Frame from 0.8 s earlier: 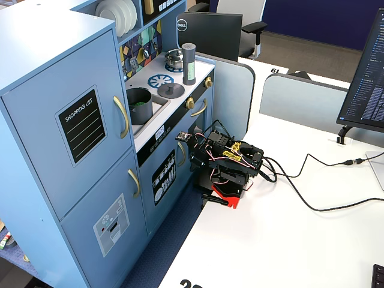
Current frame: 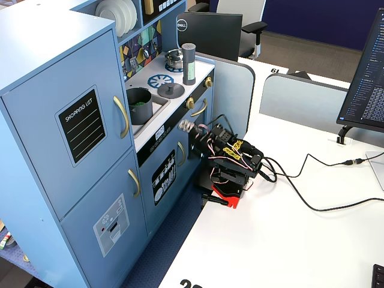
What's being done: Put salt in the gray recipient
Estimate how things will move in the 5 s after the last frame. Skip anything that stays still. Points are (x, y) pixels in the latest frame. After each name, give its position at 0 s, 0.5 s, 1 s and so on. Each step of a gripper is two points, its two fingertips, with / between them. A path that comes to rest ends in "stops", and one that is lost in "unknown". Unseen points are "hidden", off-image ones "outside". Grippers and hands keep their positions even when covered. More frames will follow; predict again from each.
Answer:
gray cylindrical salt shaker: (189, 64) (189, 64) (189, 64) (189, 64) (189, 64) (188, 60) (177, 56) (154, 64) (137, 79) (133, 81) (131, 76)
black robot gripper: (189, 157)/(192, 158) (186, 122)/(195, 123) (183, 87)/(198, 87) (179, 70)/(197, 69) (173, 64)/(194, 63) (176, 58)/(193, 60) (171, 51)/(183, 58) (149, 53)/(156, 69) (129, 66)/(136, 86) (126, 68)/(130, 88) (126, 60)/(126, 82)

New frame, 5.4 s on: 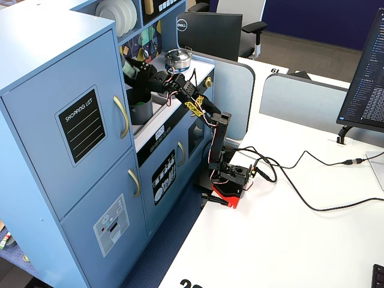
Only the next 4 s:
gray cylindrical salt shaker: (131, 73) (131, 78) (150, 57) (179, 53) (190, 61) stops
black robot gripper: (127, 58)/(125, 79) (124, 62)/(126, 84) (142, 46)/(152, 59) (170, 48)/(184, 51) (180, 58)/(195, 59) (180, 60)/(195, 61) (175, 64)/(195, 63) (182, 85)/(198, 81) (184, 133)/(192, 132)

